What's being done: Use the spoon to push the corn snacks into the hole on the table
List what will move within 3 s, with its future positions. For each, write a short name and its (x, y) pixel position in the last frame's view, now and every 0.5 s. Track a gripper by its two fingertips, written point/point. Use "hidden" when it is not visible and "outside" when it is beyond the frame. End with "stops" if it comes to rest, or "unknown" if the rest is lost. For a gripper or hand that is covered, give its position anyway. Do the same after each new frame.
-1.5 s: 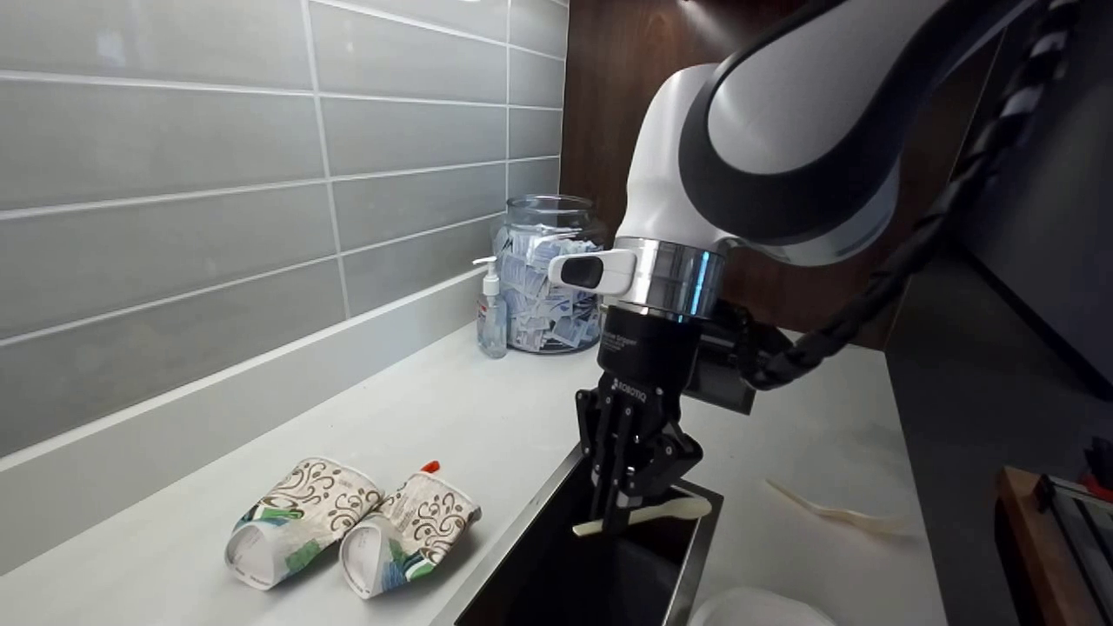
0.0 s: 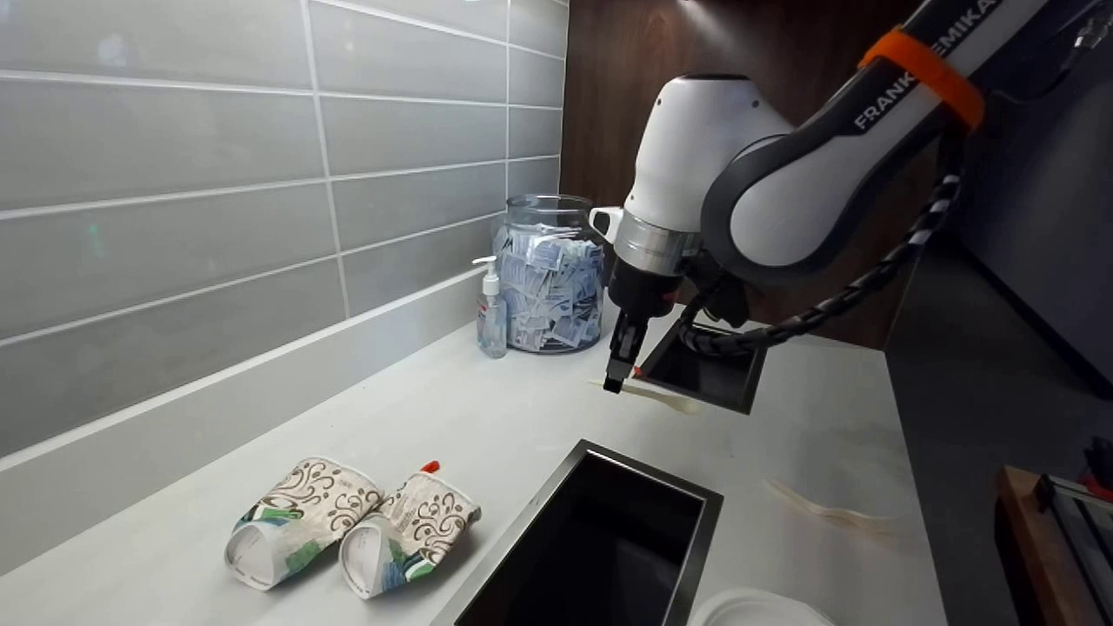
cream plastic spoon: (654, 395) (667, 409) (678, 423) (676, 433) stops
gripper: (612, 384)/(611, 390) (623, 400)/(621, 405) (635, 408)/(632, 414) (639, 399)/(629, 422) (639, 373)/(619, 408) (668, 342)/(643, 373) (712, 329)/(690, 359)

